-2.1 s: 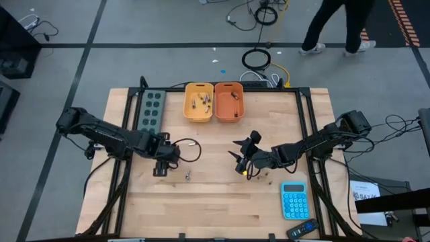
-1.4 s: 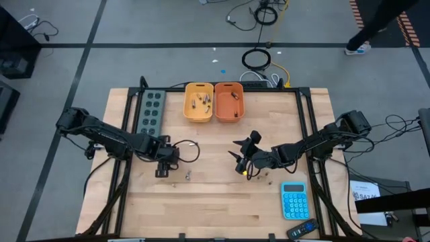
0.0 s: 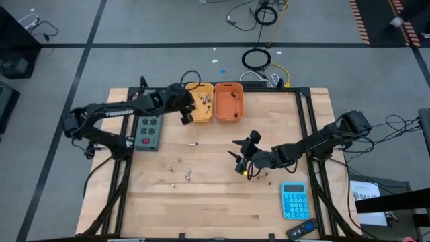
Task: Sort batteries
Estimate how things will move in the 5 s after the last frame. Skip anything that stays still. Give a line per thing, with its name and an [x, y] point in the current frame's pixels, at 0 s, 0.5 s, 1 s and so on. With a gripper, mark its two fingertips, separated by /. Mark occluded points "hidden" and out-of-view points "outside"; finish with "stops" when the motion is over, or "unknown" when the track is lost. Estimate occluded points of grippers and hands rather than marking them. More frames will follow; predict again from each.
silver battery: [179, 160] hidden hidden hidden hidden hidden hidden [194, 115] stops
robot's left gripper: [192, 99]/[194, 105] [185, 143]/[184, 153] [181, 150]/[182, 159] [180, 154]/[180, 163] [180, 160]/[180, 162] [190, 149]/[190, 150] [194, 101]/[195, 105] [192, 142]/[191, 149] [183, 168]/[182, 176] [170, 165]/[170, 172] [172, 166]/[171, 173]

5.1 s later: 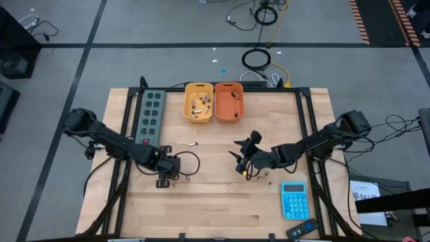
robot's left gripper: [172, 166]/[172, 173] [180, 153]/[180, 154] [196, 102]/[197, 105] [198, 125]/[199, 137] [191, 164]/[190, 176] [188, 172]/[187, 183] [191, 175]/[189, 181] [196, 166]/[196, 168] [196, 104]/[197, 106] [194, 92]/[198, 101] [179, 159]/[178, 168]

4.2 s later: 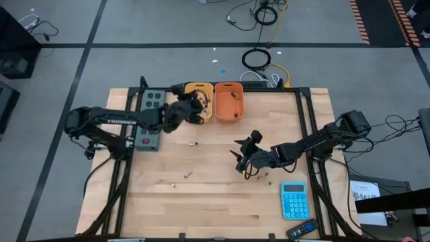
silver battery: hidden hidden hidden [195, 116] [195, 112] [194, 108] [194, 108] hidden hidden hidden [194, 108]
silver battery: [173, 185] hidden hidden hidden hidden hidden hidden hidden hidden hidden [196, 110]
robot's left gripper: [196, 92]/[198, 94] [194, 104]/[197, 115] [172, 168]/[171, 179] [167, 182]/[167, 193] [174, 180]/[174, 190] [176, 185]/[176, 186] [186, 119]/[186, 120] [197, 103]/[197, 104] [200, 81]/[202, 86] [196, 108]/[198, 122] [200, 136]/[201, 149]
robot's right gripper: [230, 150]/[234, 141] [230, 150]/[234, 142] [230, 150]/[234, 142] [230, 150]/[234, 142] [230, 150]/[234, 142] [230, 150]/[234, 142] [230, 150]/[234, 142] [229, 149]/[233, 140] [229, 150]/[233, 142] [229, 151]/[233, 143] [232, 162]/[234, 153]

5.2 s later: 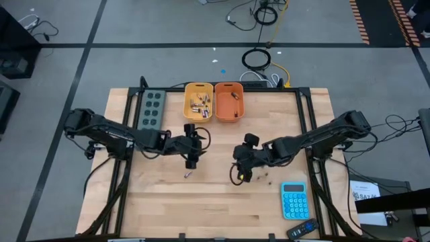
robot's left gripper: [205, 139]/[206, 151] [209, 145]/[209, 153] [200, 143]/[201, 151] [194, 140]/[196, 147] [193, 140]/[195, 148] [193, 140]/[195, 148] [193, 138]/[195, 146] [193, 138]/[195, 146] [196, 149]/[196, 157] stops
robot's right gripper: [233, 163]/[235, 153] [253, 168]/[256, 162] [265, 171]/[271, 162] [263, 167]/[269, 160] [261, 165]/[265, 161] [254, 154]/[255, 154] [230, 109]/[232, 107] [230, 118]/[232, 112] [235, 171]/[236, 165] [249, 177]/[251, 168] [256, 181]/[258, 170]

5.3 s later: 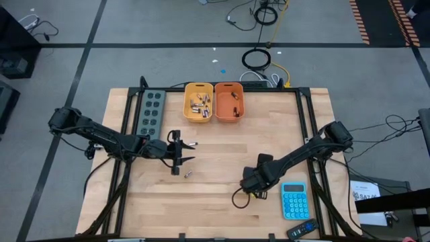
robot's right gripper: [259, 181]/[261, 172] [258, 181]/[258, 180] [232, 147]/[232, 146] [225, 108]/[227, 104] [233, 143]/[235, 135] [252, 172]/[256, 165] [262, 174]/[267, 168] [263, 178]/[268, 172] [266, 174]/[266, 173] [235, 124]/[236, 123] [231, 89]/[233, 88]

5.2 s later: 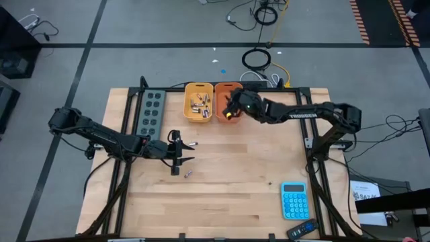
black and copper battery: [270, 183] [270, 183] hidden hidden hidden hidden hidden [255, 136] [255, 111] [234, 95] hidden
robot's right gripper: [226, 95]/[230, 91] [232, 155]/[234, 148] [259, 182]/[264, 174] [263, 180]/[269, 173] [266, 184]/[272, 178] [268, 183]/[271, 179] [267, 179]/[268, 179] [254, 137]/[255, 137] [264, 105]/[265, 105] [237, 88]/[238, 88] [227, 92]/[231, 87]

